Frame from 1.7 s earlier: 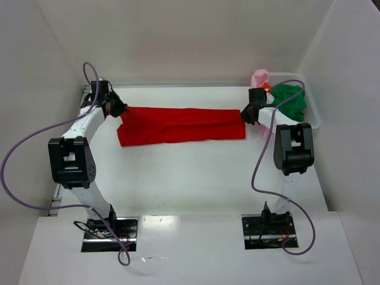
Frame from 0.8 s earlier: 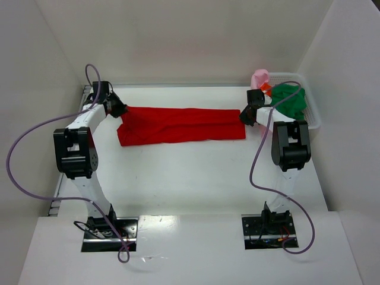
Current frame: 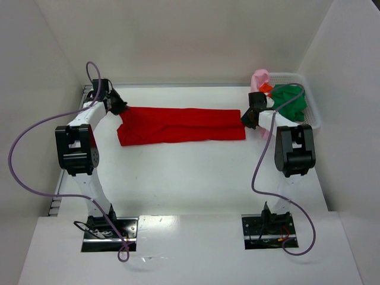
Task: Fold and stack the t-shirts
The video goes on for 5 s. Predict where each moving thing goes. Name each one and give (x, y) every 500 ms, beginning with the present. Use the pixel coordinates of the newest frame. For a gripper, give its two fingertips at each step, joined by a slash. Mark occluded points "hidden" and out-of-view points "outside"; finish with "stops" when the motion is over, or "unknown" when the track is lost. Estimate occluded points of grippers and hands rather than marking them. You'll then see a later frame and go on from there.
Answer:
left gripper: (129, 106)/(127, 109) (128, 106)/(126, 109) (128, 106)/(126, 109) (128, 106)/(126, 109) (127, 108)/(126, 111) (128, 107)/(127, 110) (130, 106)/(128, 109) (134, 106)/(123, 116) (127, 106)/(115, 119) (127, 114)/(118, 126) (129, 109)/(119, 121)
right gripper: (240, 119)/(242, 122) (243, 121)/(245, 124) (245, 123)/(247, 126) (243, 126)/(245, 129) (241, 120)/(243, 123) (238, 113)/(242, 116) (235, 106)/(242, 111) (213, 109)/(225, 116) (167, 116)/(179, 119) (151, 125)/(162, 128) (150, 127)/(163, 129)

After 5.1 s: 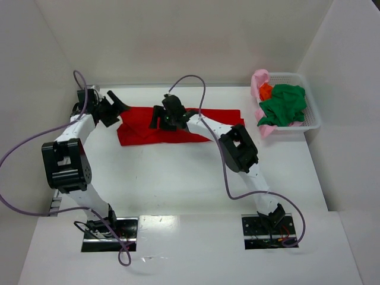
red t-shirt: (180, 126) (180, 126) (180, 126) (180, 126) (177, 127) (173, 135) (165, 145) (160, 152) (159, 156) (159, 158) (162, 156)
left gripper: (129, 108)/(119, 121) (157, 102)/(145, 117) (160, 99)/(149, 115) (160, 99)/(149, 115) (160, 98)/(149, 114) (153, 96)/(142, 113) (137, 103)/(126, 122) (130, 112)/(120, 131) (131, 116)/(121, 134) (136, 115)/(124, 132) (151, 108)/(137, 120)
right gripper: (150, 128)/(163, 129) (196, 113)/(205, 109) (214, 125)/(222, 119) (213, 133)/(221, 125) (206, 135)/(214, 126) (196, 147)/(204, 138) (179, 168)/(187, 157) (170, 176)/(180, 166) (167, 182)/(180, 172) (166, 185)/(179, 176) (168, 184)/(180, 176)

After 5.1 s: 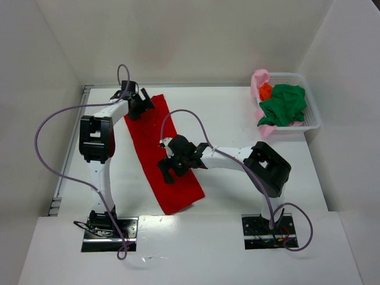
red t-shirt: (163, 156) (177, 157) stops
left gripper: (154, 107)/(140, 118) (185, 111)/(171, 116) (170, 104)/(156, 111) (164, 121)/(151, 129) (169, 135)/(157, 142) (173, 144)/(163, 148) (170, 151)/(164, 154) (166, 158)/(164, 159) stops
right gripper: (168, 183)/(180, 176) (186, 154)/(199, 151) (184, 142)/(196, 139) (170, 123)/(181, 121) (163, 117)/(173, 116) (162, 118)/(171, 117) (162, 119)/(171, 118) (163, 120)/(170, 119) (167, 121)/(170, 121) (172, 124)/(175, 124) (177, 125)/(180, 125)

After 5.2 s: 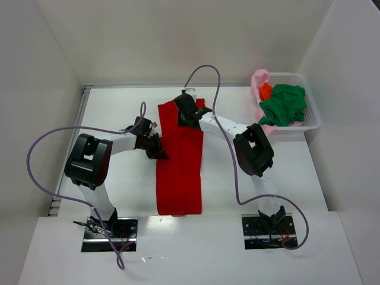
left gripper: (169, 157)/(167, 159) (167, 117)/(161, 121) (170, 125)/(164, 128) (167, 118)/(165, 120) (167, 115)/(165, 117) (167, 115)/(165, 117) (167, 115)/(166, 117) stops
right gripper: (179, 125)/(182, 125) (189, 133)/(192, 133) (191, 136)/(194, 137) (193, 140)/(196, 140) (195, 141)/(198, 142) (193, 137)/(198, 138) (188, 112)/(194, 113) (188, 119)/(193, 120) (194, 123)/(198, 124) (198, 120)/(203, 121) (199, 112)/(206, 114)

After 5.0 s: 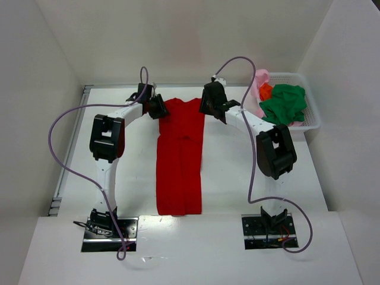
left gripper: (170, 113)/(165, 116) (171, 111)/(164, 114) (173, 116)/(167, 119) (173, 116)/(168, 119) (176, 115)/(167, 118) (172, 109)/(160, 113) (168, 136)/(164, 138) (168, 145)/(164, 146) (167, 147)/(164, 148) (169, 143)/(161, 147) (169, 156)/(156, 162)
right gripper: (199, 112)/(206, 114) (196, 118)/(202, 119) (197, 123)/(202, 125) (199, 123)/(204, 125) (204, 119)/(210, 121) (208, 125)/(213, 127) (198, 131)/(203, 132) (199, 136)/(202, 137) (200, 137)/(203, 138) (195, 130)/(205, 133) (199, 147)/(212, 151)

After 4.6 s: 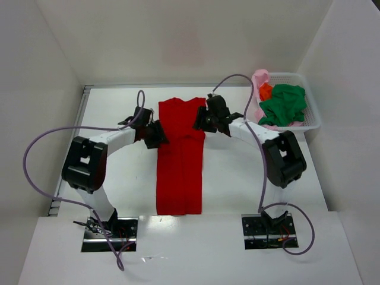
left gripper: (169, 142)/(160, 147) (168, 161)/(155, 167) (166, 174)/(152, 182) (166, 184)/(151, 191) (169, 180)/(154, 187) (170, 183)/(155, 189) (170, 198)/(156, 204) (168, 205)/(153, 210) (165, 208)/(157, 211) (162, 209)/(160, 211) (167, 196)/(165, 198)
right gripper: (194, 128)/(205, 131) (200, 153)/(214, 157) (196, 177)/(212, 180) (195, 192)/(208, 194) (195, 193)/(206, 195) (195, 193)/(205, 195) (194, 201)/(204, 202) (193, 208)/(202, 208) (194, 210)/(200, 210) (196, 210)/(199, 211) (198, 190)/(201, 192)

